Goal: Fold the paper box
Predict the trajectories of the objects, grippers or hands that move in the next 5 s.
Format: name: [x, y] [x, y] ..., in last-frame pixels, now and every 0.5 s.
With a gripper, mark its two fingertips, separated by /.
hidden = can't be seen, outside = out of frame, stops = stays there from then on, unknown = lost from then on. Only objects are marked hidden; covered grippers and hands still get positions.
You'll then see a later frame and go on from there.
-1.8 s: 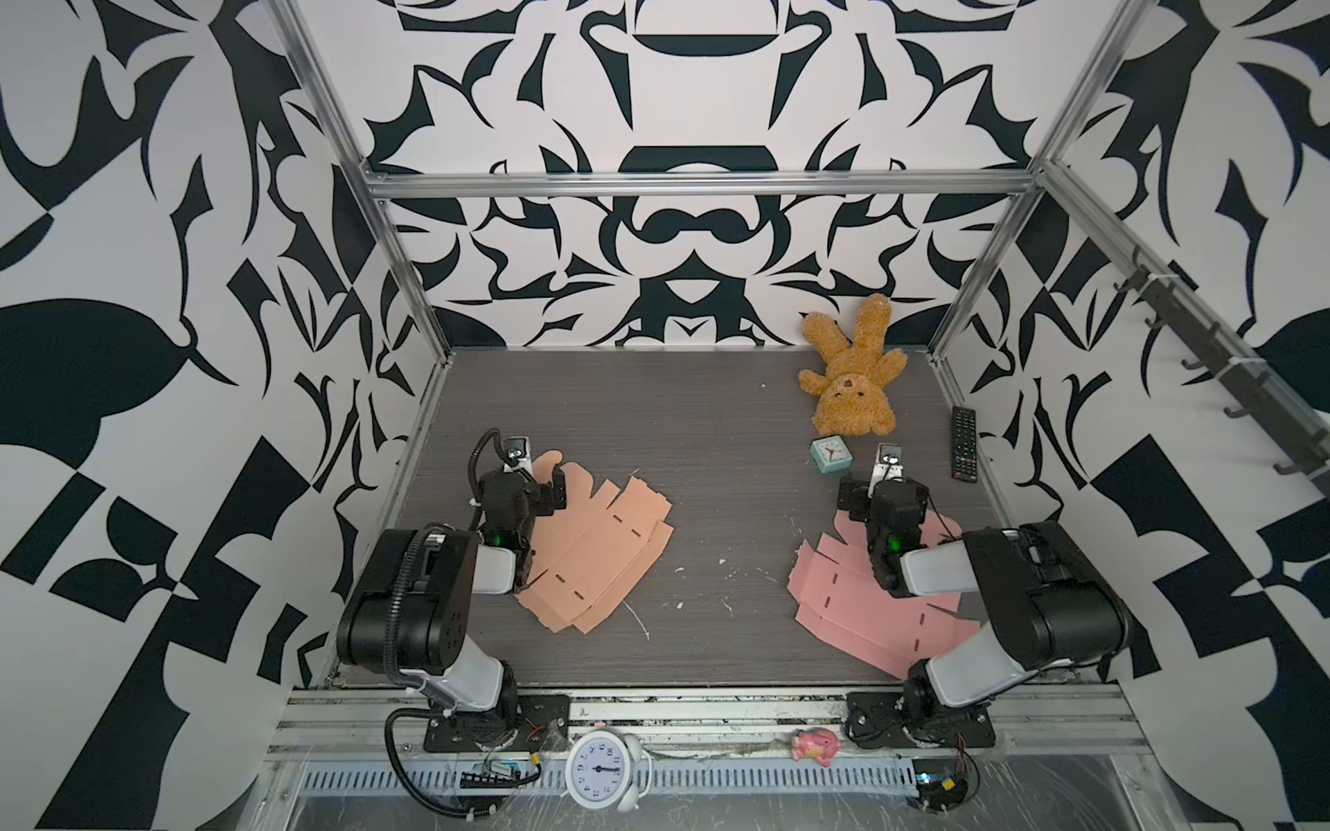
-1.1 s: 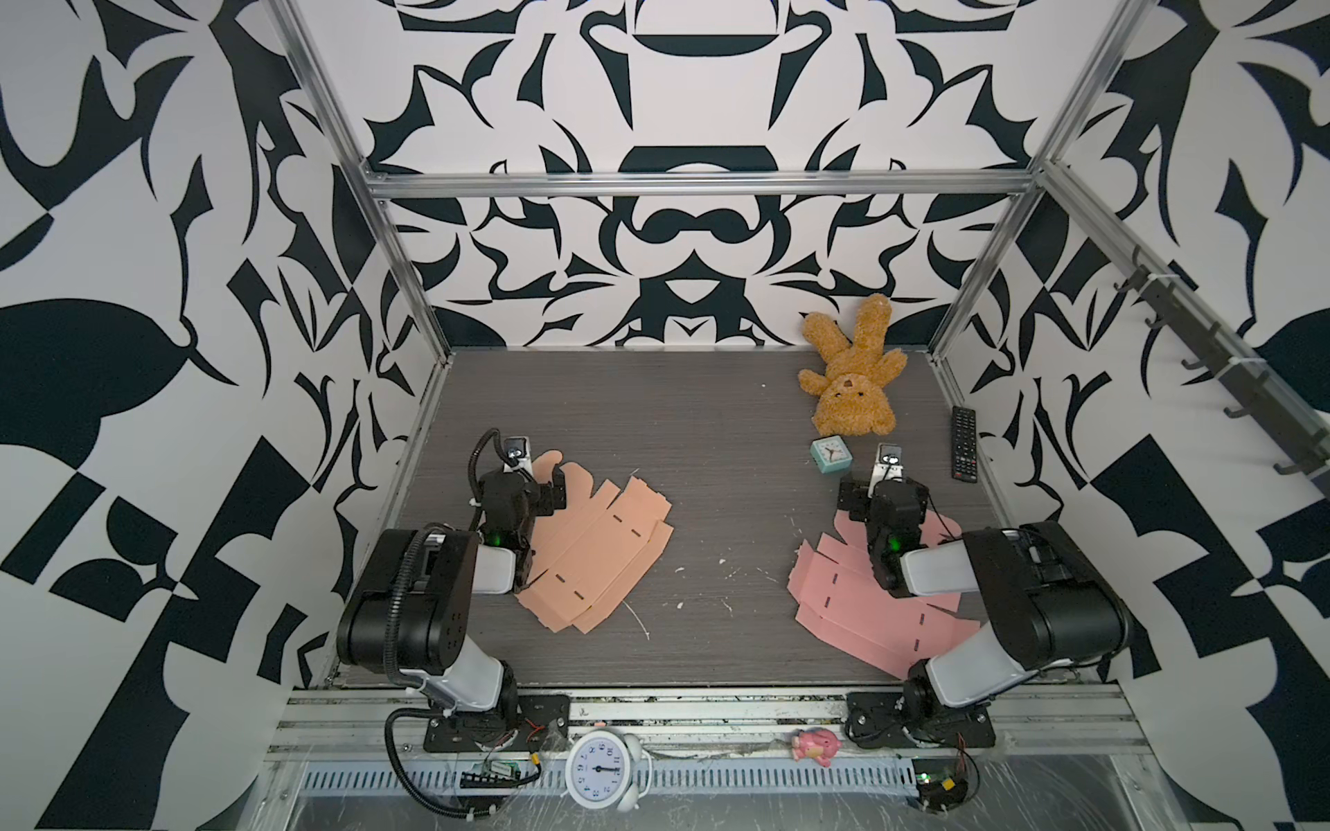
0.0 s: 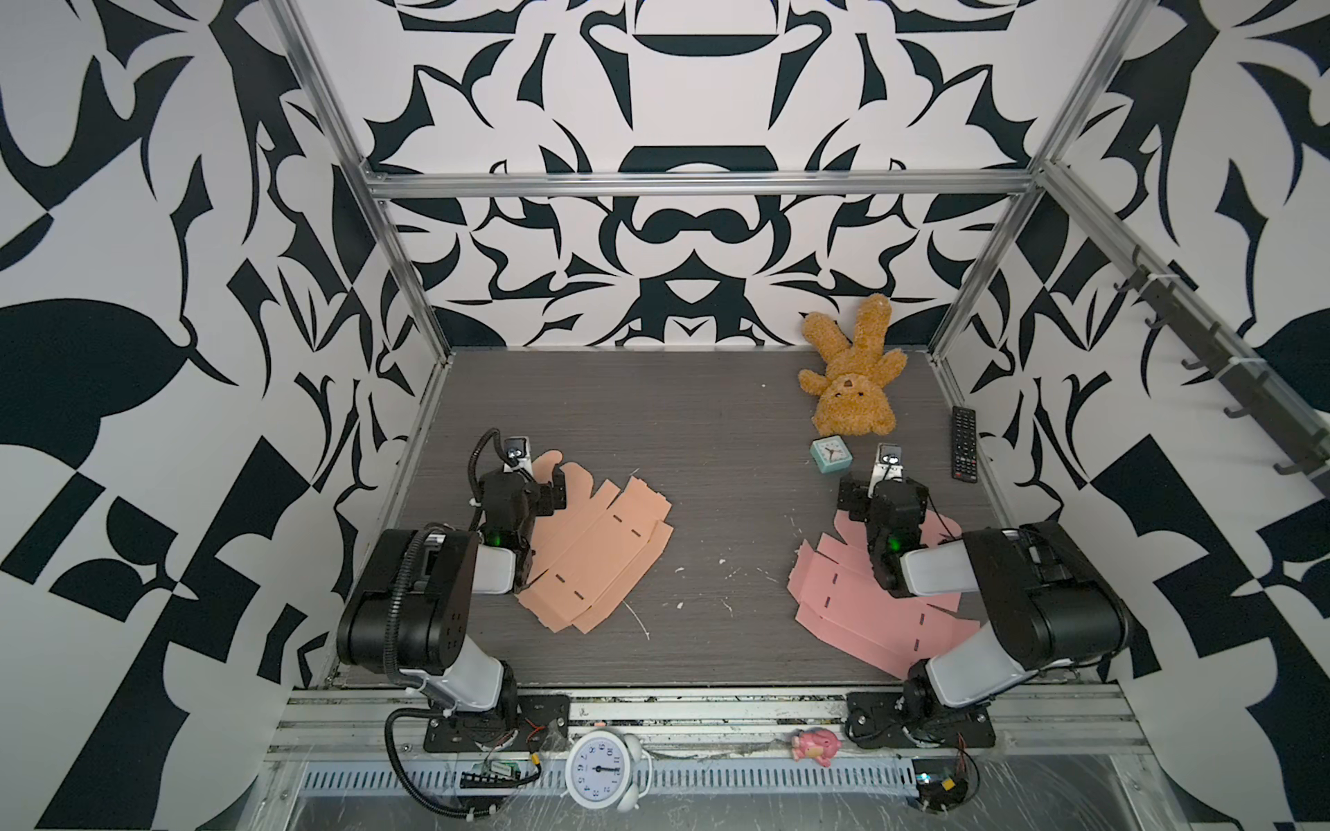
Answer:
peach paper box: [588, 542] [588, 542] [588, 542] [588, 542] [588, 542] [588, 542] [588, 542] [588, 542] [592, 541] [607, 536] [622, 532]
robot's left gripper: [503, 468]/[554, 466] [502, 468]/[554, 466] [511, 439]/[565, 437] [580, 471]/[621, 459] [600, 488]/[634, 474] [606, 486]/[638, 475] [611, 483]/[641, 475] [614, 477]/[642, 469] [615, 481]/[642, 473] stops
robot's right gripper: [852, 475]/[905, 480] [854, 478]/[908, 484] [858, 441]/[914, 451] [743, 506]/[791, 505] [683, 538]/[711, 535] [661, 534]/[681, 534] [655, 535]/[669, 535] [654, 537]/[660, 537] [655, 535]/[657, 535] [677, 496]/[678, 496] [699, 496]/[700, 495]

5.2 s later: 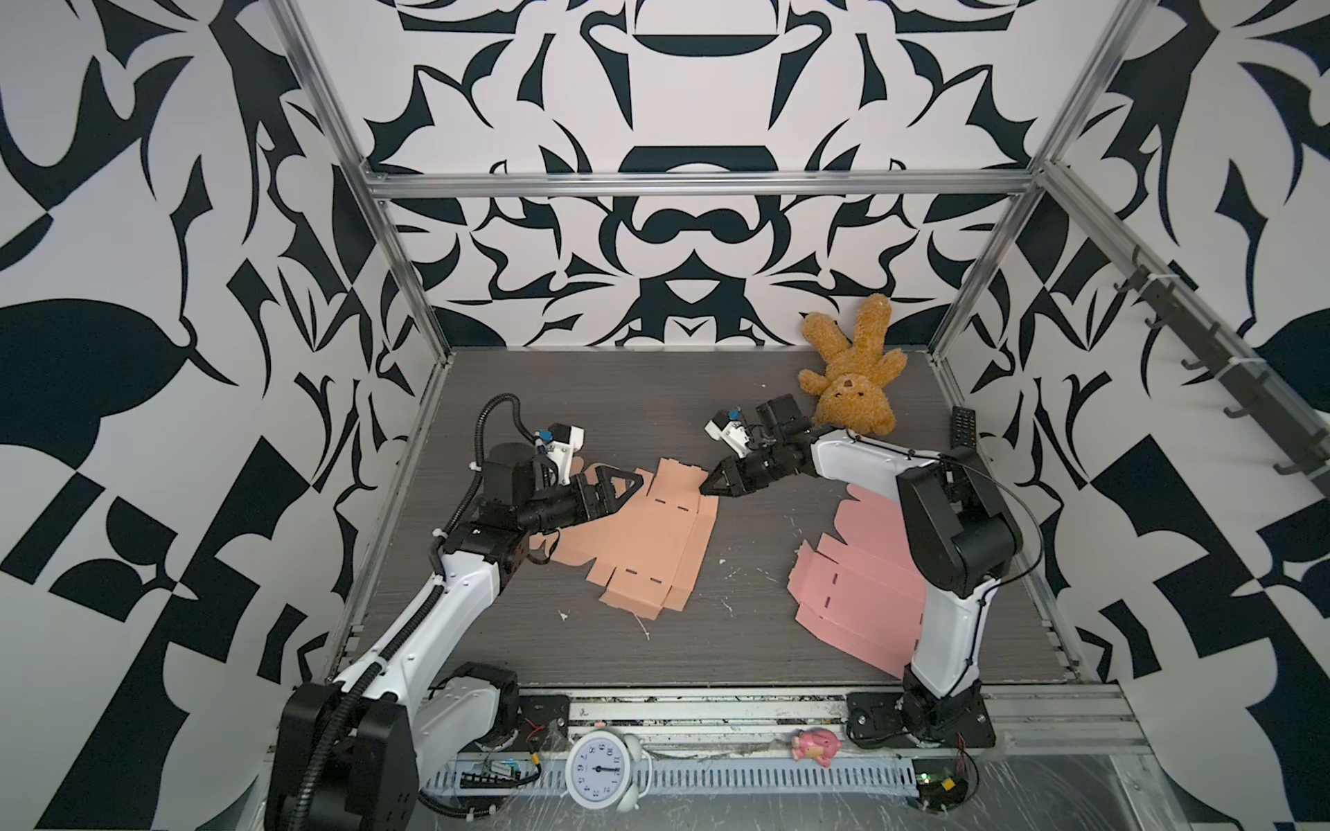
robot's left gripper: [611, 491]/[641, 480] [602, 506]/[636, 493] [599, 547]/[636, 530] [604, 575]/[640, 556] [614, 591]/[653, 573] [611, 592]/[653, 577] [596, 593]/[643, 580] [608, 602]/[655, 593] [634, 600]/[683, 599] [642, 597]/[689, 600] [624, 572]/[668, 568]
robot's right gripper: [700, 490]/[705, 489] [707, 500]/[730, 499] [687, 551]/[715, 553] [692, 544]/[720, 548] [695, 546]/[723, 549] [691, 540]/[717, 544] [686, 539]/[711, 543] [685, 539]/[709, 543] [693, 541]/[717, 546] [692, 535]/[716, 541] [690, 530]/[701, 533]

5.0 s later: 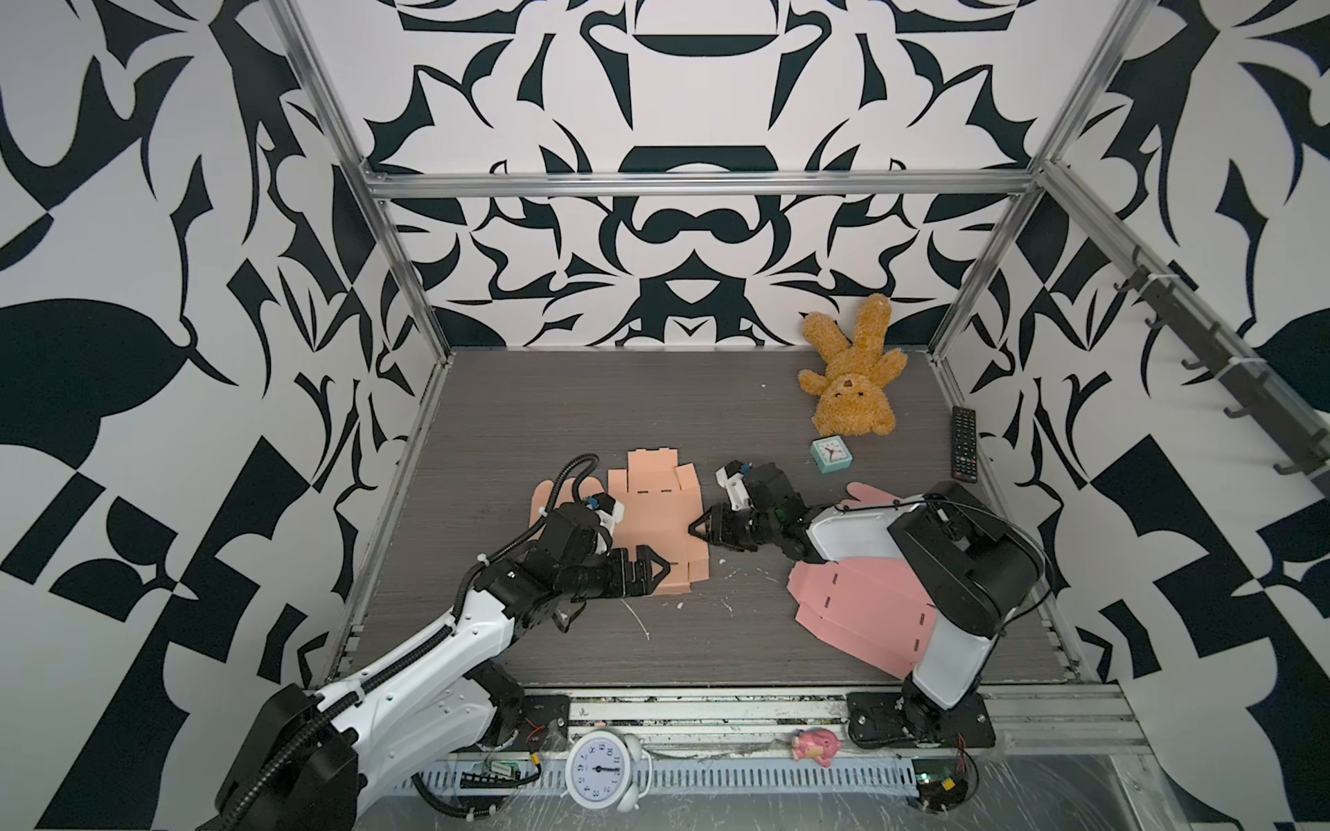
peach paper box: [624, 528] [624, 528] [624, 528] [624, 526] [630, 534] [657, 553] [659, 551] [652, 548] [646, 555] stops
robot's left gripper: [624, 572]/[668, 568] [608, 556]/[649, 547] [611, 558]/[649, 545] [616, 552]/[653, 540] [607, 552]/[645, 540] [602, 545]/[642, 535] [606, 548]/[645, 538] [608, 553]/[647, 541] [627, 536]/[642, 532] [649, 498]/[650, 498] [657, 473]/[658, 473]
robot's right gripper: [690, 530]/[701, 533] [688, 530]/[694, 532] [682, 527]/[693, 530] [681, 526]/[688, 529] [695, 534]/[696, 534] [726, 538]/[729, 537] [720, 531]/[730, 531] [720, 522]/[722, 522] [715, 529]/[717, 529] stops

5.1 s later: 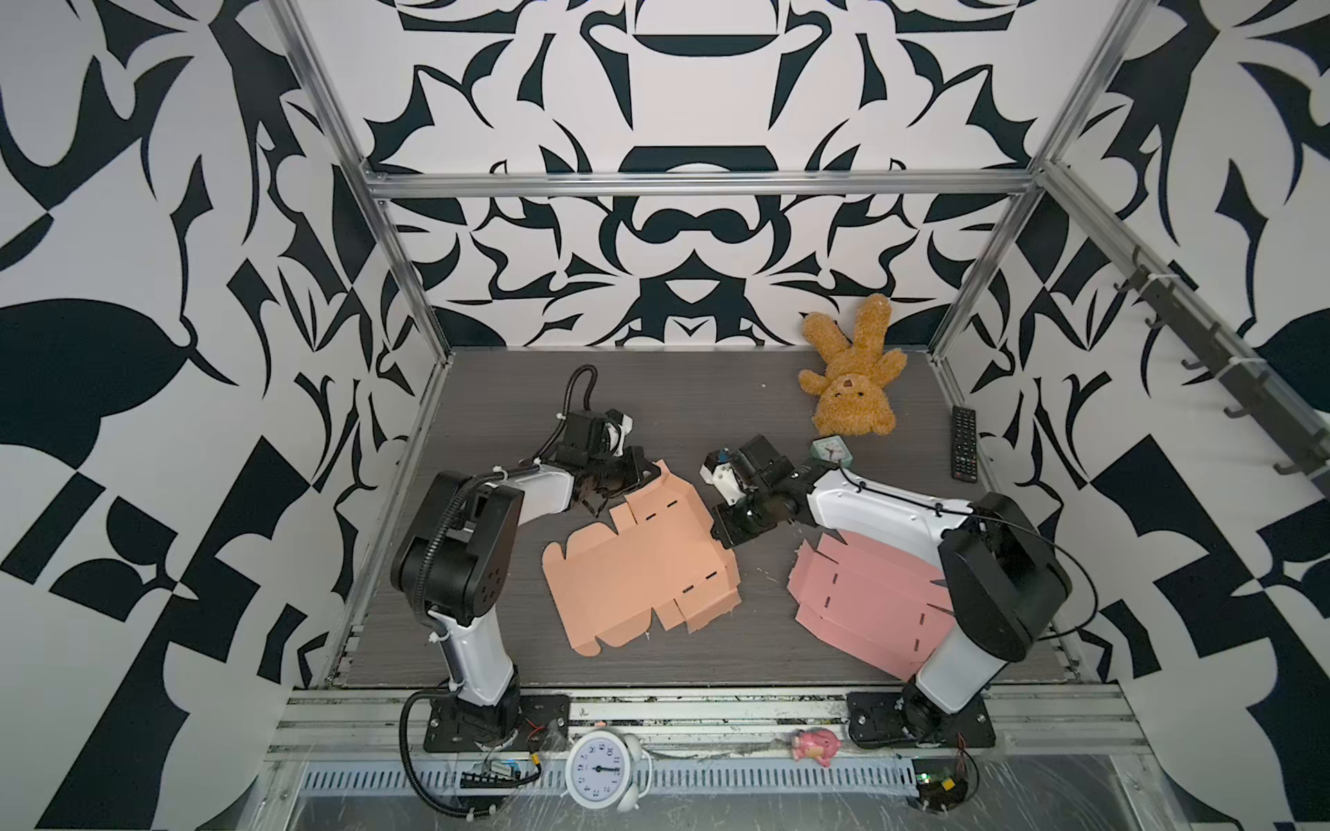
robot's left gripper: [658, 471]/[659, 471] [663, 470]/[664, 470] [669, 474]/[669, 474] [669, 483]/[670, 483] [671, 496]/[672, 496] [644, 495]/[656, 490] [618, 512]/[646, 502] [614, 514]/[644, 506] [611, 516]/[640, 506] [632, 521]/[650, 515] [635, 532]/[654, 527]

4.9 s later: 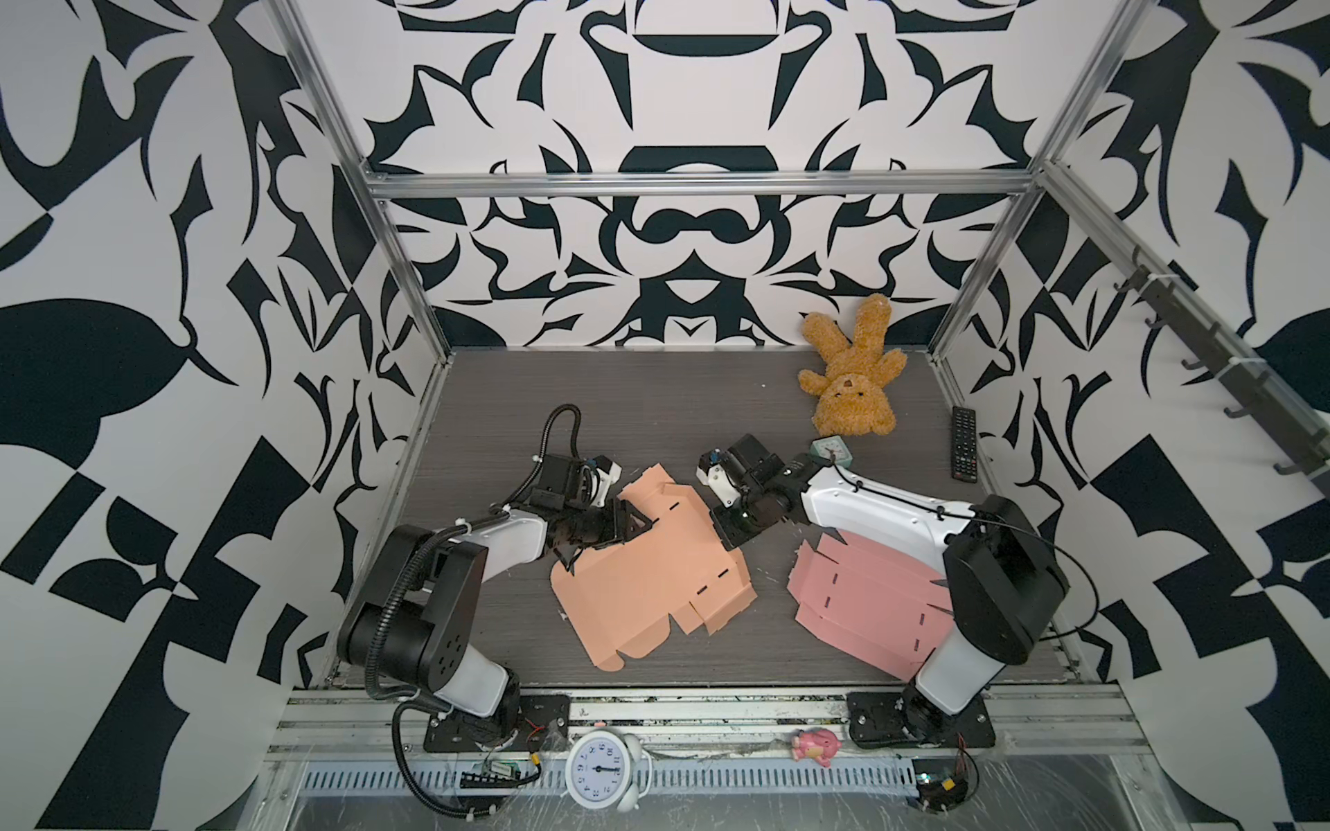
peach paper box: [652, 569] [657, 571] [673, 575] [670, 575] [669, 570] [672, 568] [678, 567] [684, 567] stops
robot's left gripper: [635, 530]/[652, 526] [640, 537]/[661, 532] [634, 510]/[654, 507] [590, 476]/[609, 466] [592, 497]/[609, 484] [608, 502]/[625, 491] [614, 521]/[631, 510] [612, 529]/[629, 521] [615, 535]/[635, 528] [621, 547]/[645, 543] [620, 541]/[644, 539]
robot's right gripper: [719, 533]/[720, 532] [719, 529]/[719, 528] [723, 521]/[724, 520] [708, 514]/[708, 514] [696, 505]/[696, 504] stops

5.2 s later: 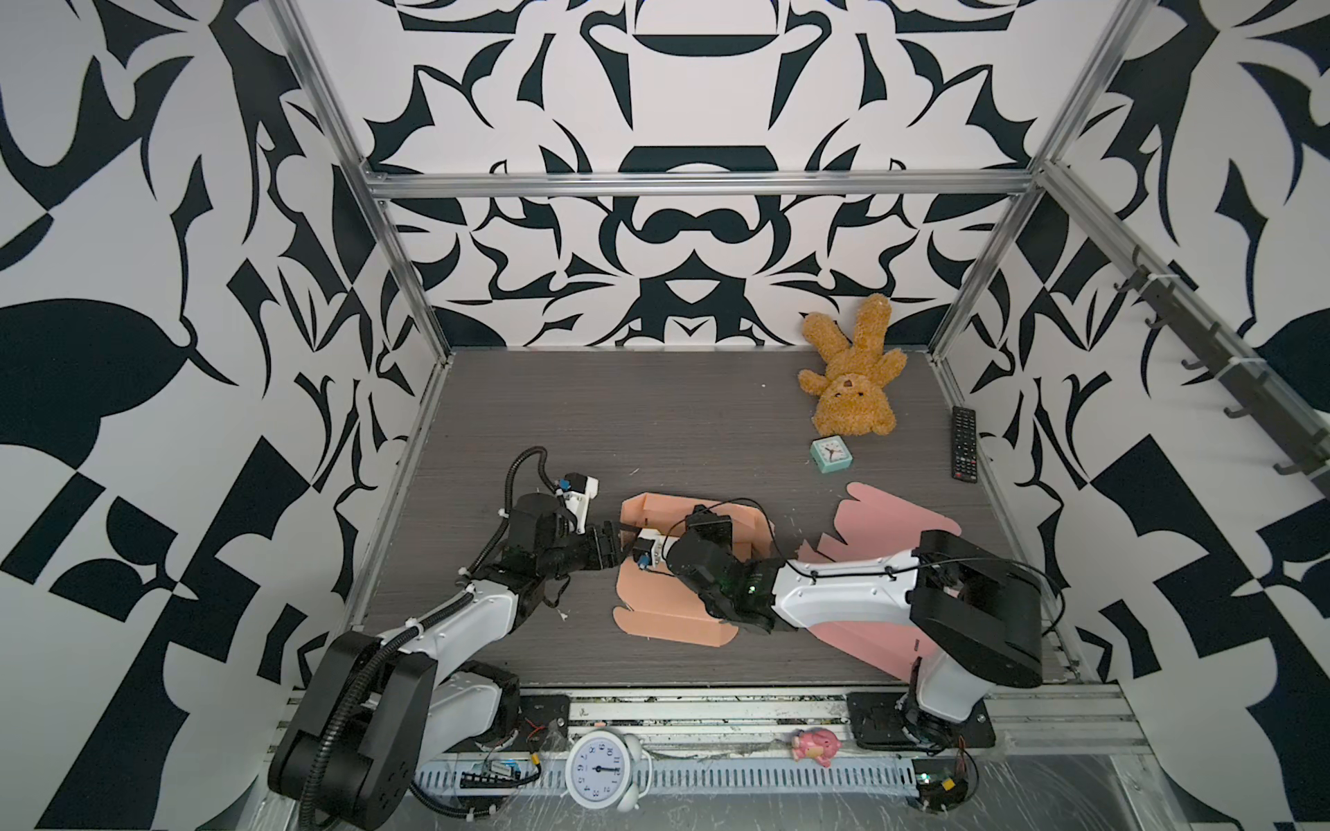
robot's left gripper: [617, 533]/[640, 532] [584, 511]/[604, 501] [609, 524]/[629, 515] [615, 549]/[635, 541] [618, 539]/[641, 536] [627, 535]/[651, 536] [629, 526]/[651, 530] [640, 521]/[658, 526] stops
robot's right gripper: [699, 509]/[699, 508] [699, 508]/[699, 508] [699, 508]/[699, 508] [698, 508]/[698, 508] [696, 511]/[696, 510] [696, 514]/[695, 512] [696, 516]/[695, 513] [697, 517]/[697, 514] [696, 528]/[695, 514] [694, 538]/[702, 511] [665, 513]/[687, 482]

